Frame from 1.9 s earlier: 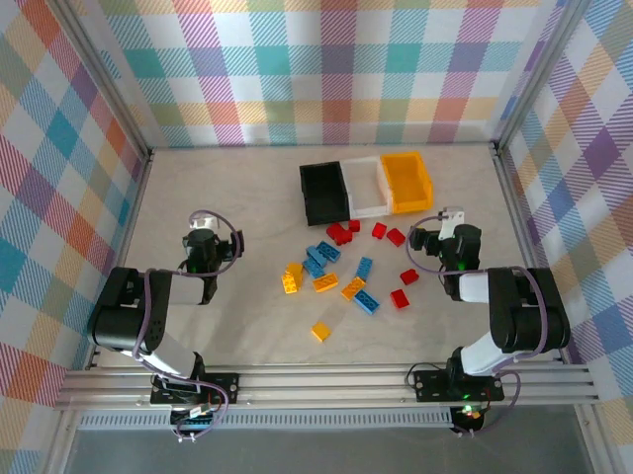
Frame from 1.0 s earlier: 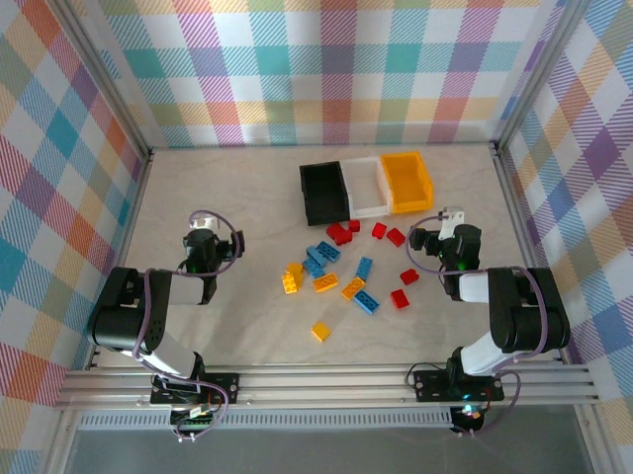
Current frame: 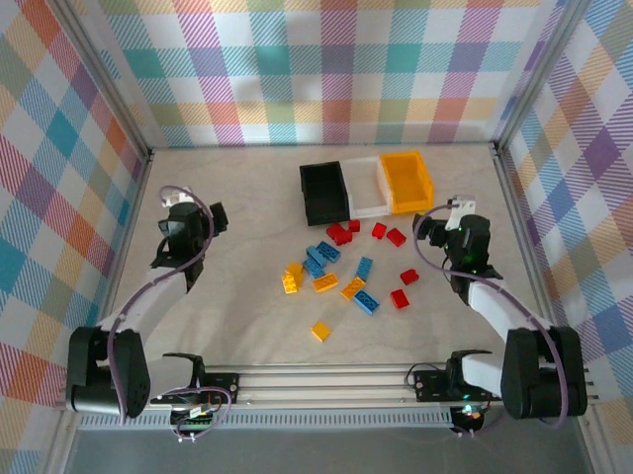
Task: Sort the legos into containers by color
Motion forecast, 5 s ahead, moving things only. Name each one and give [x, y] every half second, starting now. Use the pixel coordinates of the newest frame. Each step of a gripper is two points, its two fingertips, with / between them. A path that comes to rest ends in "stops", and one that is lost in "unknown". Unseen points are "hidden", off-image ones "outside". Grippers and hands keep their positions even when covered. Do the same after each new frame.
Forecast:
robot's left gripper: [176, 217]/[212, 206] [206, 216]/[240, 204] [247, 245]/[280, 242] [250, 249]/[283, 246] [252, 252]/[284, 249] [251, 251]/[284, 249] [250, 252]/[283, 249] [249, 252]/[282, 249] [248, 252]/[282, 249] [248, 252]/[281, 249] [254, 254]/[287, 252]
robot's right gripper: [421, 214]/[456, 215] [394, 223]/[425, 230] [386, 272]/[418, 277] [387, 258]/[414, 262] [384, 253]/[410, 254] [381, 250]/[407, 251] [380, 237]/[405, 236] [379, 242]/[399, 240] [385, 239]/[400, 238] [391, 241]/[400, 241] [398, 212]/[408, 212]

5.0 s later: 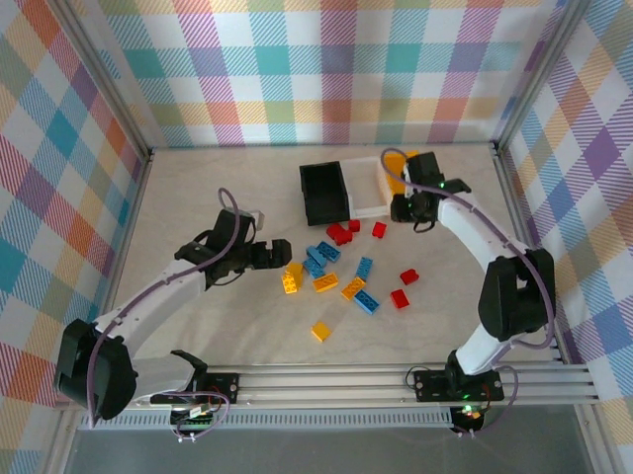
red lego brick: [379, 230] [379, 230] [379, 230] [379, 230] [379, 230] [382, 230] [398, 201] [400, 187] hidden [399, 184] [399, 184]
robot's left gripper: [254, 254]/[286, 252] [273, 256]/[304, 258] [292, 253]/[323, 258] [279, 248]/[311, 252] [271, 253]/[303, 254] [269, 256]/[301, 257] [268, 263]/[299, 264] [269, 276]/[295, 275] [275, 282]/[297, 281] [280, 284]/[297, 283] [286, 279]/[296, 279]
robot's right gripper: [398, 213]/[408, 213] [403, 188]/[413, 190] [391, 194]/[415, 198] [371, 238]/[396, 239] [369, 226]/[388, 227] [377, 230]/[387, 230] [400, 198]/[411, 199] [402, 179]/[417, 181] [386, 198]/[404, 200] [376, 231]/[394, 232] [376, 238]/[393, 239]

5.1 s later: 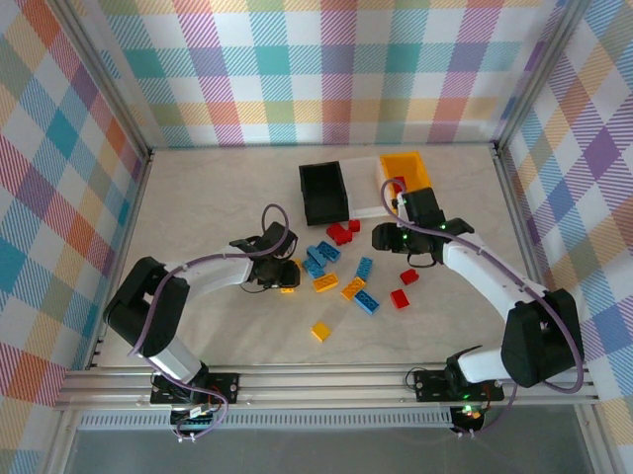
long yellow lego brick: [287, 282] hidden hidden [322, 205] stops
robot's left gripper: [285, 280]/[294, 280] [307, 210]/[316, 210] [325, 193]/[333, 194] [315, 190]/[333, 192] [288, 207]/[312, 208] [240, 257]/[270, 253] [239, 260]/[269, 255] [236, 264]/[267, 258] [240, 266]/[270, 260] [247, 273]/[275, 268] [269, 277]/[296, 275]
robot's right gripper: [376, 239]/[393, 240] [372, 251]/[388, 252] [373, 254]/[389, 255] [373, 263]/[388, 264] [334, 300]/[351, 293] [311, 337]/[329, 319] [315, 339]/[327, 325] [319, 330]/[328, 321] [324, 232]/[336, 227] [315, 189]/[327, 186] [337, 216]/[363, 211]

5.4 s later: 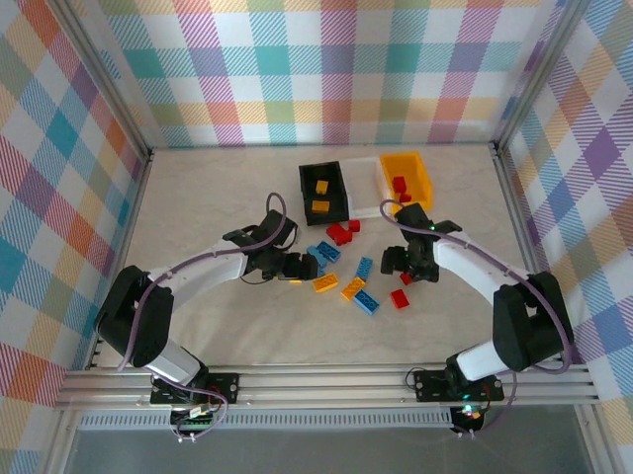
red lego brick: [409, 276] [409, 276] [410, 278] [410, 278] [406, 279] [404, 276] [404, 273] hidden [410, 190] hidden [410, 190]
robot's left gripper: [286, 273]/[313, 273] [281, 269]/[309, 270] [280, 270]/[308, 270] [278, 273]/[306, 273] [278, 274]/[306, 274] [277, 275]/[305, 276] [277, 275]/[305, 276] [271, 275]/[299, 275] [269, 276]/[297, 277] [274, 275]/[301, 275] [278, 274]/[305, 272]
robot's right gripper: [389, 270]/[419, 275] [398, 271]/[423, 278] [403, 272]/[422, 277] [400, 271]/[419, 276] [396, 273]/[416, 279] [399, 272]/[412, 276] [399, 256]/[412, 259] [407, 184]/[420, 187] [400, 177]/[419, 182] [394, 207]/[418, 211] [387, 294]/[412, 295]

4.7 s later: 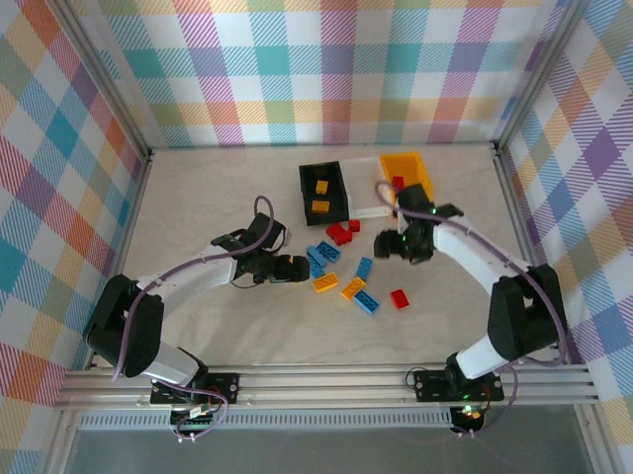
red lego brick: [400, 298] [400, 298] [401, 280] [402, 261] [405, 219] [401, 186] [400, 183] stops
robot's right gripper: [382, 252]/[408, 254] [386, 292]/[410, 293] [388, 292]/[402, 294] [392, 291]/[402, 292] [400, 200]/[410, 202] [399, 174]/[408, 176] [398, 173]/[406, 175] [398, 170]/[407, 172] [393, 171]/[412, 176] [378, 214]/[399, 217] [360, 282]/[382, 282]

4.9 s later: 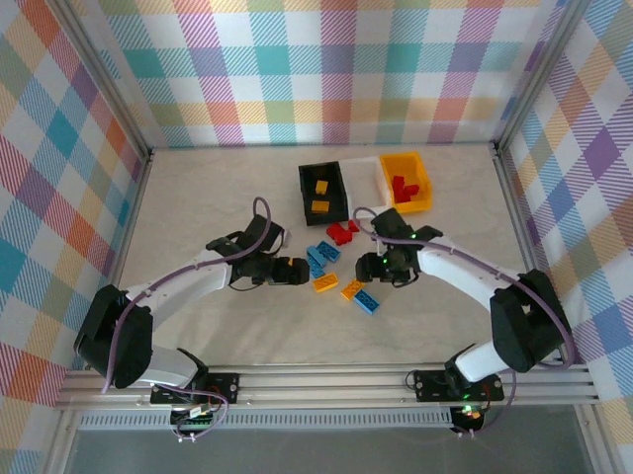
blue lego brick: hidden hidden hidden [368, 269] [372, 248] [369, 189] [361, 194] stops
robot's left gripper: [278, 277]/[305, 276] [283, 280]/[310, 280] [280, 280]/[308, 281] [280, 279]/[308, 281] [280, 284]/[307, 287] [282, 293]/[310, 298] [282, 294]/[309, 298] [280, 287]/[307, 289] stops
robot's right gripper: [362, 276]/[384, 276] [357, 279]/[379, 280] [352, 267]/[372, 269] [364, 265]/[374, 266] [368, 243]/[378, 244] [365, 170]/[374, 171] [356, 179]/[372, 182] [361, 253]/[386, 253] [355, 308]/[379, 302] [360, 306]/[369, 303] [365, 252]/[375, 251]

